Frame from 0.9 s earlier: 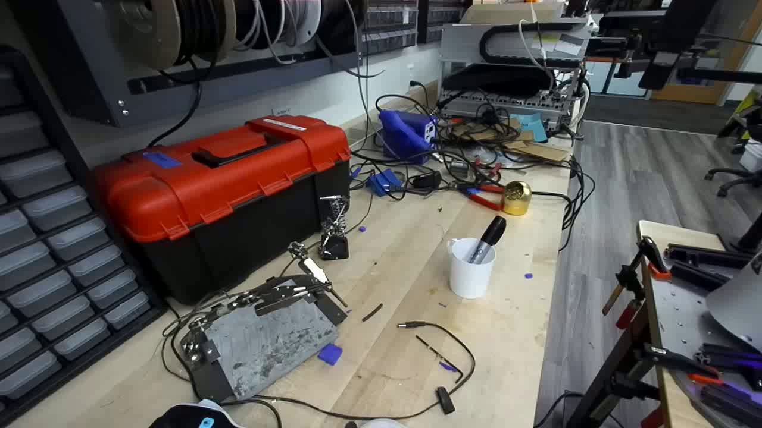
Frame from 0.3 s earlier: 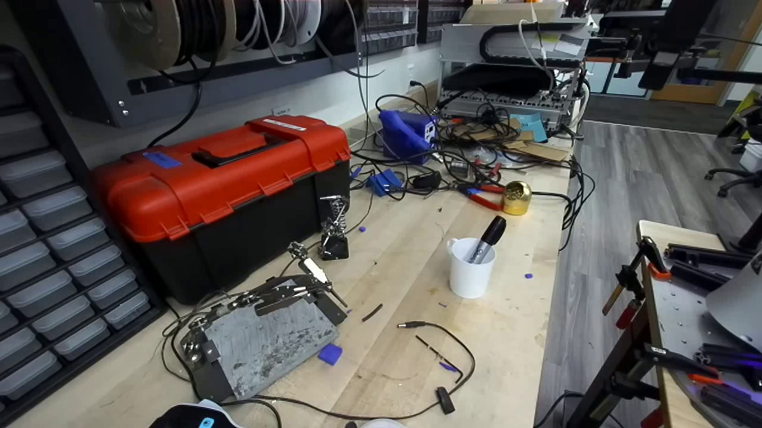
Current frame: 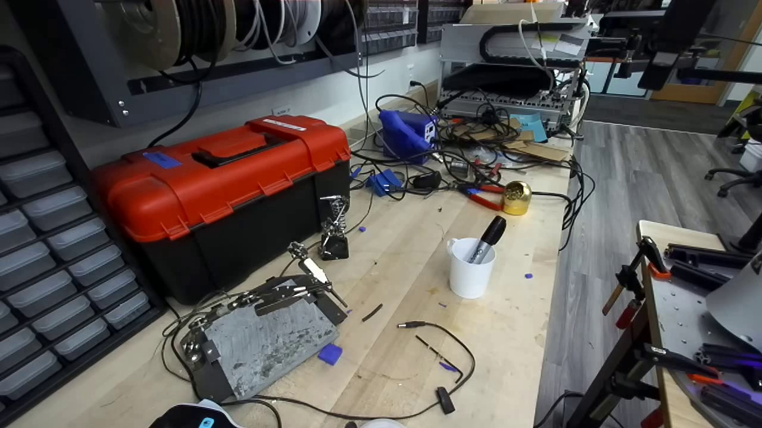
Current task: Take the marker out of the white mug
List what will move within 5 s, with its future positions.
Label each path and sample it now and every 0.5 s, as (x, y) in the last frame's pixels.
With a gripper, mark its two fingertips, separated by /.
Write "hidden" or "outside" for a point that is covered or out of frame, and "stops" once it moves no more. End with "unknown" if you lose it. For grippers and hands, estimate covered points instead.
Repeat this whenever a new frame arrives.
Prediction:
robot gripper: (650, 87)/(623, 76) (611, 87)/(595, 76) (557, 121)/(551, 105) (535, 149)/(534, 128) (520, 165)/(523, 141) (527, 169)/(526, 144) (529, 179)/(524, 153) (524, 197)/(513, 172) (520, 214)/(504, 189) (516, 229)/(499, 205) (513, 241)/(496, 217)

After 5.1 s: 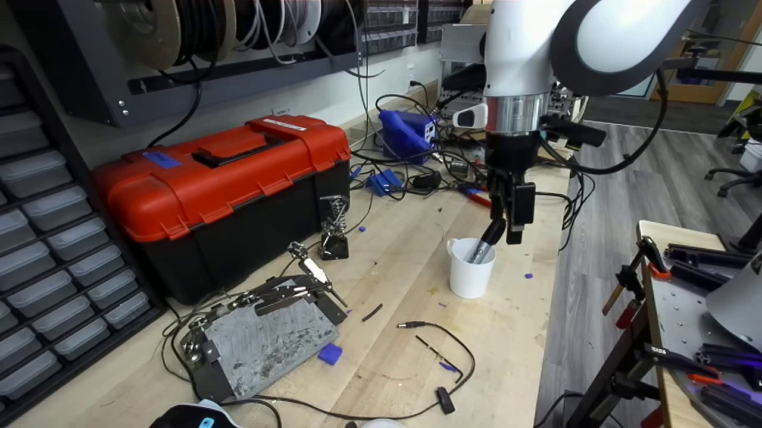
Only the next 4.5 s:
black and gray marker: (483, 247) (483, 247) (480, 246) (477, 233) (473, 218) (464, 193) (446, 173) (435, 189) (433, 209) (434, 226)
robot gripper: (513, 243)/(495, 219) (500, 245)/(489, 230) (494, 244)/(488, 235) (493, 227)/(488, 219) (493, 208)/(488, 200) (485, 181)/(480, 174) (465, 165)/(462, 158) (451, 185)/(449, 177) (445, 202)/(444, 189) (443, 212)/(443, 192)

